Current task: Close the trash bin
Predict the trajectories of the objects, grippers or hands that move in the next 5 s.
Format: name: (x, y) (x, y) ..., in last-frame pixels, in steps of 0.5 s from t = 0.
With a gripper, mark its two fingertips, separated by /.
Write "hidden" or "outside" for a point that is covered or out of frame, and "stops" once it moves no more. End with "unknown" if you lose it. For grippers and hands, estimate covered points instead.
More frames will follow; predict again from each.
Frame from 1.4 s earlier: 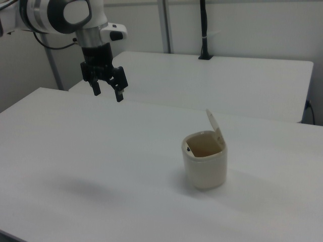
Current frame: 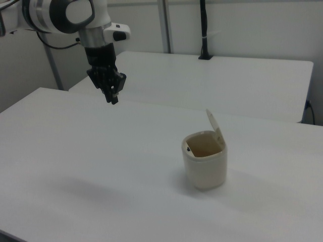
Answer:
cream trash bin lid: (216, 128) (216, 128) (216, 128) (216, 128) (216, 128) (213, 131) (207, 140) (203, 143) stops
gripper: (117, 103)/(111, 101) (140, 106)/(140, 106) (181, 99)/(180, 99) (211, 98)/(211, 98) (218, 106)/(218, 106) (213, 116)/(213, 116) (202, 136)/(202, 136) (198, 142)/(198, 142) (196, 139)/(196, 139) (157, 117)/(153, 114) (116, 110)/(98, 104)

